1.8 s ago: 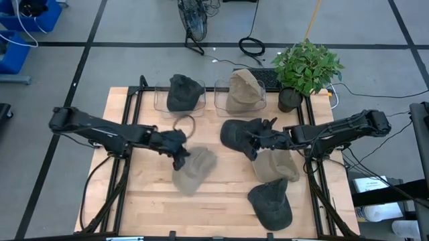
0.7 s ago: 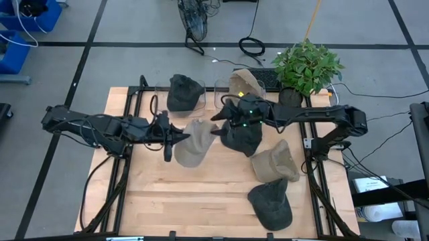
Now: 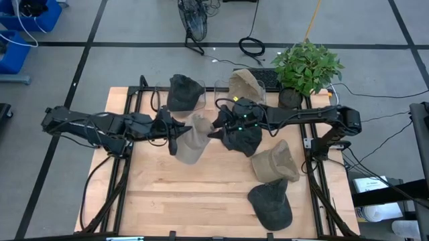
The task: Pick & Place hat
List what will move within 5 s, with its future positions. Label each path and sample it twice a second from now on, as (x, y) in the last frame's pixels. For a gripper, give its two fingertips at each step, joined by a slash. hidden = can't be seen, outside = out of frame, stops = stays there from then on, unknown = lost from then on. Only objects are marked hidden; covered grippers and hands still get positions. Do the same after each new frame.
light beige cap: (194, 139) (200, 132) (220, 102) (229, 90) (232, 90) (232, 92) (234, 92) stops
robot's left gripper: (192, 125)/(192, 126) (191, 128)/(193, 134) (170, 119)/(174, 125) (162, 113)/(166, 119) (160, 111)/(166, 118) (160, 111)/(166, 117) (161, 111)/(166, 117) (168, 111)/(173, 118) (182, 120)/(185, 128) (203, 133)/(205, 141) (211, 140)/(213, 149)
robot's right gripper: (206, 136)/(206, 129) (209, 129)/(209, 129) (224, 99)/(224, 99) (233, 76)/(233, 76) (233, 87)/(233, 87) (231, 98)/(232, 97) (238, 101)/(244, 95) (240, 102)/(248, 94) (253, 116)/(258, 110) (269, 132)/(270, 130) (275, 148)/(275, 148)

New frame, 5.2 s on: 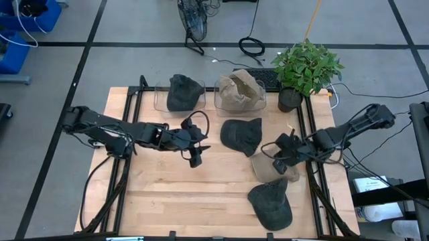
dark gray cap: (271, 204) (271, 204) (271, 204) (270, 205) (267, 204) (255, 179) (242, 153) (227, 132) (225, 128) (226, 123) (219, 123)
robot's left gripper: (208, 137)/(210, 146) (191, 132)/(193, 140) (177, 133)/(179, 141) (177, 133)/(179, 141) (179, 132)/(181, 140) (180, 130)/(182, 137) (182, 128)/(184, 136) (186, 128)/(187, 137) (193, 128)/(194, 139) (204, 122)/(207, 142) (212, 121)/(218, 136)
robot's right gripper: (273, 157)/(273, 157) (276, 181)/(276, 181) (284, 185)/(284, 184) (281, 191)/(287, 189) (277, 195)/(278, 195) (259, 181)/(260, 181) (251, 136)/(251, 136) (237, 115)/(237, 114) (233, 114)/(234, 114) (235, 108)/(236, 107) (232, 111)/(233, 111)

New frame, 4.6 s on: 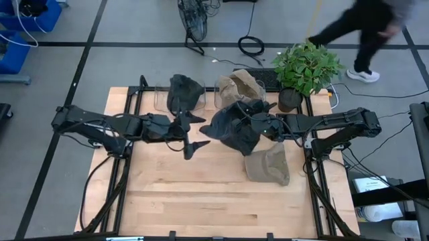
dark gray cap: (227, 123) (217, 123) (207, 123) (197, 123) (189, 104) (184, 93) (184, 92) (182, 92) (180, 92) stops
robot's left gripper: (207, 121)/(211, 141) (213, 121)/(218, 134) (215, 131)/(215, 132) (198, 116)/(198, 116) (184, 92)/(184, 92) (182, 84)/(182, 84) (182, 85)/(182, 85) (178, 95)/(178, 95) (180, 89)/(180, 89) (176, 89)/(176, 90) (175, 92)/(175, 92)
robot's right gripper: (235, 107)/(236, 107) (231, 112)/(232, 111) (228, 132)/(229, 129) (231, 142)/(235, 133) (225, 142)/(230, 134) (224, 127)/(229, 122) (224, 121)/(229, 117) (225, 118)/(230, 114) stops

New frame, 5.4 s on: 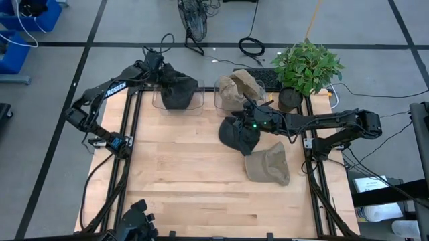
robot's left gripper: (174, 83)/(174, 84) (169, 77)/(175, 85) (161, 67)/(169, 73) (178, 96)/(178, 97) (193, 145)/(193, 145) (187, 152)/(187, 152) (172, 145)/(172, 145) (170, 145)/(170, 145) (171, 141)/(171, 141) (171, 136)/(171, 137) (174, 134)/(174, 134)
robot's right gripper: (225, 117)/(230, 113) (225, 117)/(230, 114) (224, 121)/(229, 116) (233, 128)/(235, 124) (236, 134)/(236, 133) (237, 142)/(237, 142) (230, 138)/(230, 138) (263, 170)/(263, 170) (286, 183)/(290, 184) (281, 183)/(293, 182) (270, 171)/(280, 169)

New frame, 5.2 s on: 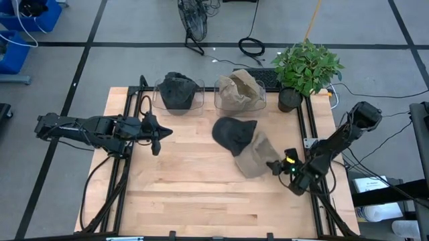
khaki cap: (257, 157) (258, 157) (244, 145) (230, 122) (222, 96) (224, 80) (226, 79) (226, 87) (226, 95) stops
robot's left gripper: (174, 131)/(174, 132) (177, 133)/(177, 133) (178, 135)/(178, 136) (178, 139)/(178, 139) (178, 140)/(178, 140) (178, 141)/(178, 141) (178, 142)/(178, 142) (178, 142)/(178, 142) (178, 142)/(178, 143) (178, 142)/(178, 143) (182, 140)/(182, 140)
robot's right gripper: (267, 165)/(275, 164) (267, 164)/(268, 164) (257, 159)/(257, 159) (238, 127)/(238, 126) (225, 96)/(225, 96) (226, 86)/(226, 86) (233, 84)/(233, 84) (231, 100)/(231, 100) (232, 104)/(232, 104) (239, 107)/(242, 103) (245, 113)/(249, 109)

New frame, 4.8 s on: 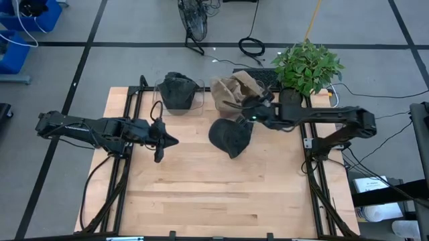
black cap: (231, 137) (231, 137) (231, 137) (231, 137) (231, 137) (236, 138) (237, 139) (241, 141) (246, 145) (241, 143) (208, 116)
robot's left gripper: (179, 142)/(179, 142) (190, 140)/(190, 141) (205, 144)/(206, 149) (205, 133)/(214, 137) (212, 131)/(221, 134) (213, 132)/(221, 135) (215, 132)/(223, 136) (219, 137)/(227, 140) (229, 137)/(231, 139) (229, 148)/(230, 149) (192, 120)/(192, 120)
robot's right gripper: (243, 104)/(247, 99) (250, 133)/(251, 132) (252, 149)/(252, 149) (253, 149)/(253, 149) (253, 152)/(254, 151) (253, 152)/(254, 152) (253, 152)/(253, 152) (252, 153)/(253, 153) (252, 154)/(252, 154) (252, 158)/(252, 158) (250, 156)/(250, 156)

